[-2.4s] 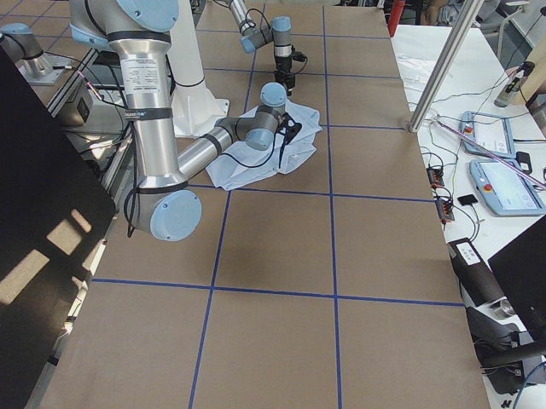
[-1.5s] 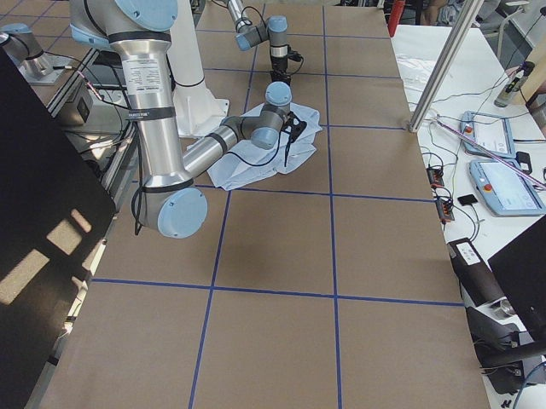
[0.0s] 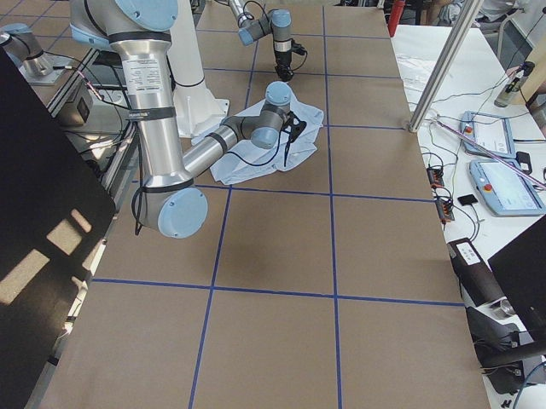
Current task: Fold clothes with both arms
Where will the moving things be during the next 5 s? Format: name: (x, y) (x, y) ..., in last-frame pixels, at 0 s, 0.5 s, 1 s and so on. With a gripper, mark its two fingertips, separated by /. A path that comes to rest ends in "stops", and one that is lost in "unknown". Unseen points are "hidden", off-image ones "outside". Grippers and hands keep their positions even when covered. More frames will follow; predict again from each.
light blue shirt: (264, 138) (285, 122) (297, 115) (303, 113) (308, 112) stops
robot's left gripper: (285, 88)/(285, 88) (316, 77)/(316, 77) (350, 77)/(350, 77) (351, 74)/(356, 76) (340, 65)/(345, 66) stops
robot's right gripper: (285, 127)/(272, 143) (285, 126)/(272, 142) (287, 124)/(274, 140) (295, 115)/(284, 131) (278, 114)/(274, 130) (276, 117)/(278, 130) (275, 120)/(278, 132) (270, 135)/(273, 147) (268, 132)/(269, 145) (262, 117)/(256, 132) (257, 114)/(244, 127)

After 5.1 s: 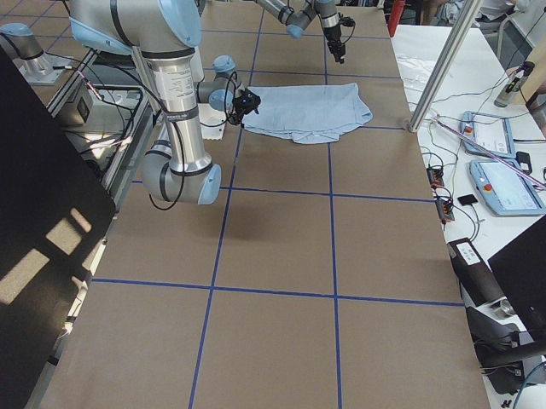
robot's left gripper: (338, 62)/(342, 64) (337, 62)/(341, 63) (337, 61)/(341, 63) (336, 62)/(341, 63) (336, 62)/(341, 63) (337, 61)/(341, 63) (337, 61)/(341, 62) (335, 60)/(340, 61) (314, 55)/(320, 54) (277, 74)/(285, 73) (254, 86)/(262, 86)
robot's right gripper: (257, 114)/(244, 127) (257, 116)/(243, 127) (256, 117)/(242, 128) (256, 119)/(242, 129) (254, 121)/(244, 129) (253, 123)/(246, 128) (249, 124)/(249, 125) (249, 121)/(248, 121) stops

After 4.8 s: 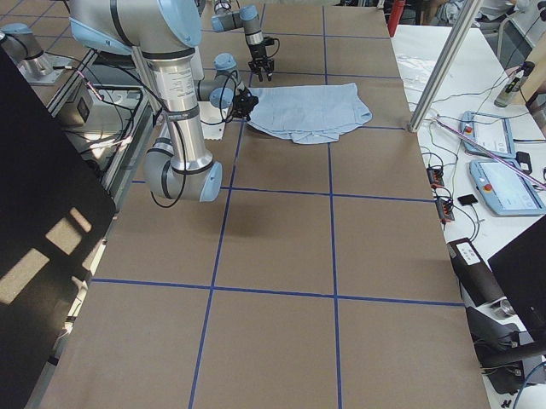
robot's left gripper: (263, 82)/(270, 81) (249, 88)/(257, 89) (246, 90)/(254, 91) (246, 91)/(252, 92) (249, 90)/(249, 90) (247, 80)/(247, 80) (252, 67)/(252, 67) (247, 63)/(247, 63) (246, 65)/(247, 65) (274, 63)/(274, 63) (300, 67)/(300, 67)
robot's right gripper: (249, 120)/(249, 120) (249, 120)/(249, 120) (250, 120)/(249, 120) (250, 120)/(250, 120) (250, 120)/(250, 120) (249, 113)/(249, 113) (252, 104)/(252, 104) (248, 98)/(248, 98) (252, 97)/(252, 97) (283, 98)/(282, 98) (310, 99)/(310, 99)

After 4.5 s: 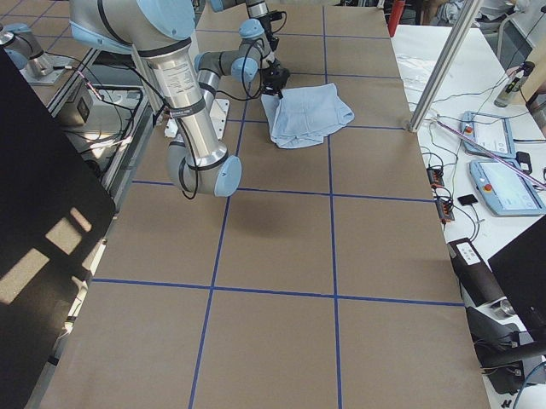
light blue shirt: (303, 112) (308, 113) (313, 114) (316, 114) stops
robot's left gripper: (273, 63)/(274, 63) (300, 67)/(300, 67) (317, 73)/(317, 73) (330, 77)/(331, 77) (336, 79)/(336, 79) (336, 80)/(341, 80) (337, 75)/(342, 76) (333, 60)/(336, 63) (331, 33)/(328, 39) (326, 17)/(319, 24) (322, 6)/(315, 13)
robot's right gripper: (282, 98)/(282, 98) (310, 99)/(310, 99) (331, 100)/(331, 100) (342, 103)/(342, 103) (348, 108)/(348, 108) (358, 106)/(351, 112) (364, 107)/(352, 121) (360, 129)/(351, 145) (342, 153)/(340, 171) (324, 185)/(325, 206) (310, 219)/(313, 243)

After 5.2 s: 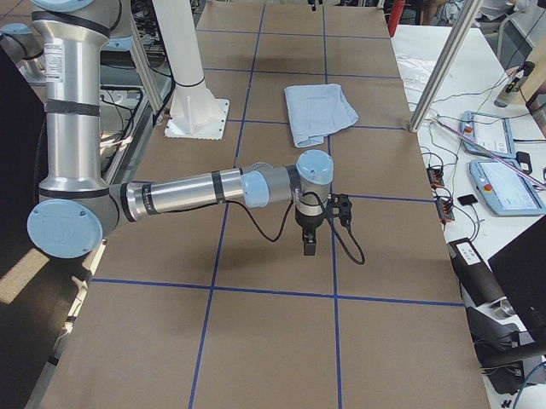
robot's right gripper: (306, 227)/(308, 253) (297, 237)/(298, 264) (298, 237)/(298, 264) (295, 234)/(295, 261) (291, 235)/(290, 262) (291, 236)/(290, 263) (286, 240)/(284, 268) stops

